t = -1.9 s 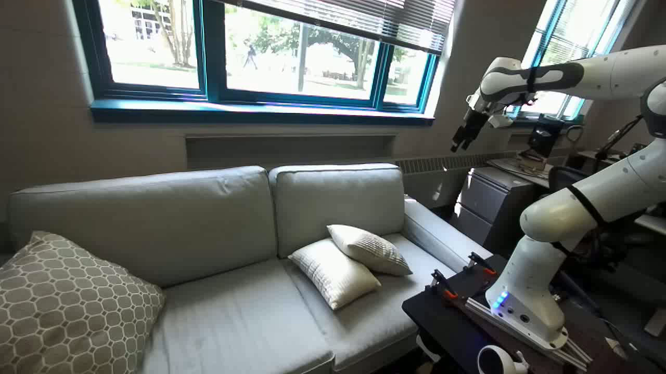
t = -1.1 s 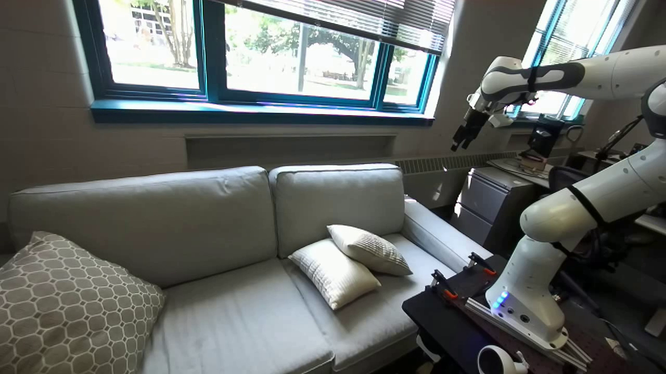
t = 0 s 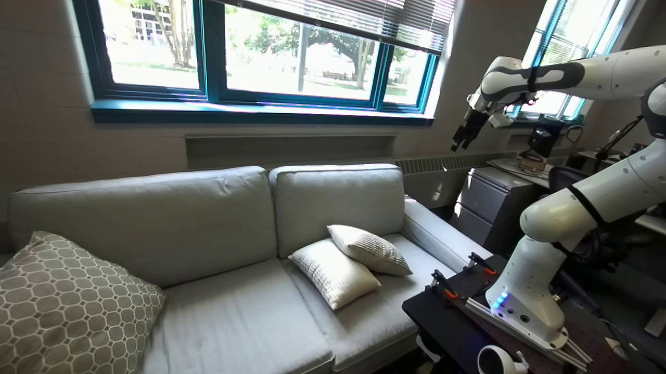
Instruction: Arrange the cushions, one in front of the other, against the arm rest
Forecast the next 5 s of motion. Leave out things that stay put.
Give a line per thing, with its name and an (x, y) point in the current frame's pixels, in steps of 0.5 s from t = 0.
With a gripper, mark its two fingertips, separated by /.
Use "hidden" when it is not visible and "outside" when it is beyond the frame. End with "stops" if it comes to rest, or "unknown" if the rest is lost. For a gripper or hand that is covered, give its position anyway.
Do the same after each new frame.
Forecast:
gripper: (464, 148)/(454, 151) (449, 154)/(439, 156) (410, 168)/(399, 164) (383, 181)/(373, 179) (384, 180)/(373, 178) (377, 190)/(365, 187) (357, 211)/(344, 207) (354, 230)/(339, 230) (363, 249)/(348, 255) (376, 242)/(362, 250) (354, 231)/(339, 236)

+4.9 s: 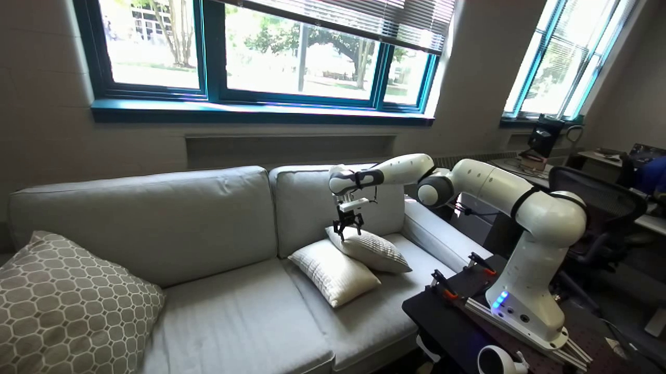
white textured cushion: (368, 250) (370, 250) (369, 251) (372, 253) (373, 253) (371, 247) (372, 230) (378, 218) (385, 218) (397, 222) (418, 220)
gripper: (359, 233)/(344, 239) (348, 228)/(332, 233) (357, 232)/(342, 238) (362, 242)/(347, 249) (364, 244)/(355, 248) (358, 235)/(356, 236) (364, 204)/(362, 204) (377, 193)/(376, 192) (388, 192)/(387, 192) (414, 205)/(413, 204) (441, 204)/(440, 202)

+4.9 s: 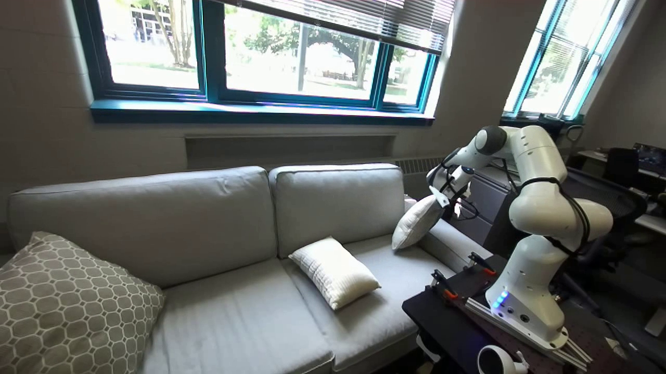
white textured cushion: (417, 221) (420, 210) (417, 204) (413, 199) (409, 193) (404, 189) (399, 185) (399, 183) (399, 185) (395, 202) (395, 218)
gripper: (439, 206)/(438, 205) (434, 189)/(433, 188) (424, 174)/(423, 173) (422, 174)/(420, 173) (410, 168)/(408, 168) (397, 157)/(396, 156) (386, 166)/(385, 165) (385, 166)/(384, 165) (390, 172)/(390, 171) (392, 191)/(391, 189) (397, 226)/(396, 224)

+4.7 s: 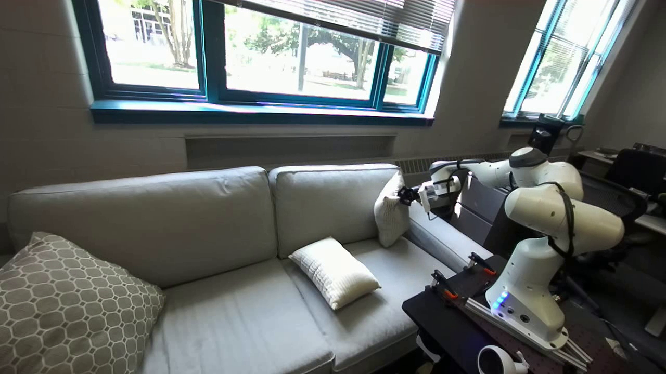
white textured cushion: (392, 210) (396, 222) (400, 234) (404, 245) (407, 252) (410, 259) stops
gripper: (391, 201)/(391, 200) (403, 233)/(402, 232) (420, 236)/(419, 234) (420, 257)/(419, 256) (421, 254)/(413, 248) (422, 227)/(405, 221) (423, 229)/(405, 223) (413, 223)/(396, 218) (388, 210)/(372, 206) (383, 219)/(367, 217) (385, 225)/(369, 225)

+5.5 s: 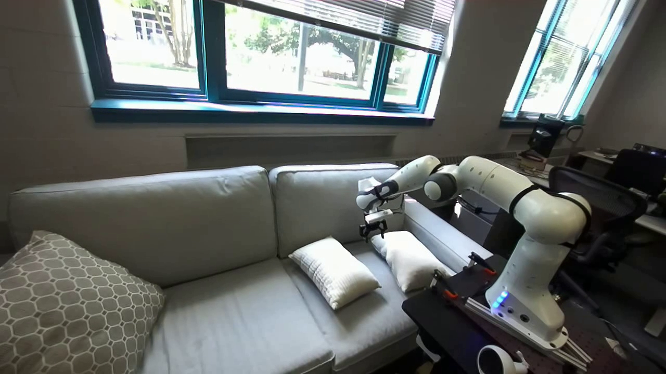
white textured cushion: (410, 259) (410, 259) (410, 259) (410, 259) (411, 259) (412, 258) (418, 255) (430, 250) (441, 248) stops
gripper: (382, 236)/(368, 241) (393, 234)/(380, 241) (395, 232)/(381, 239) (396, 235)/(382, 242) (402, 251)/(388, 257) (403, 252)/(397, 255) (407, 250)/(407, 251) (428, 246)/(428, 246) (452, 244)/(452, 244) (451, 243)/(451, 243) (455, 242)/(447, 241)

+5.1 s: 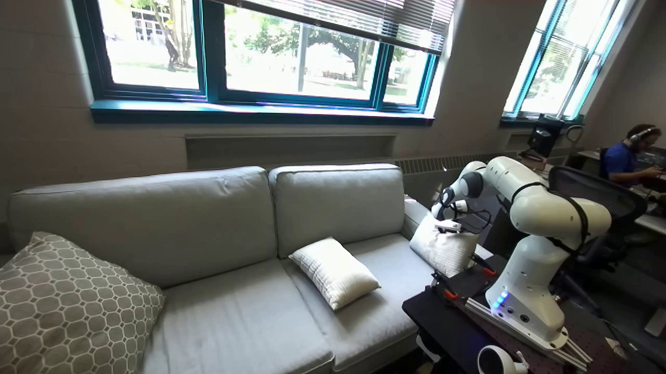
gripper: (456, 241)/(446, 239) (458, 231)/(443, 226) (455, 221)/(441, 215) (444, 210)/(429, 205) (415, 205)/(401, 201) (418, 206)/(404, 202) (420, 207)/(405, 203) (409, 208)/(396, 202) (378, 210)/(365, 204) (367, 215)/(353, 212) (369, 216)/(355, 213)

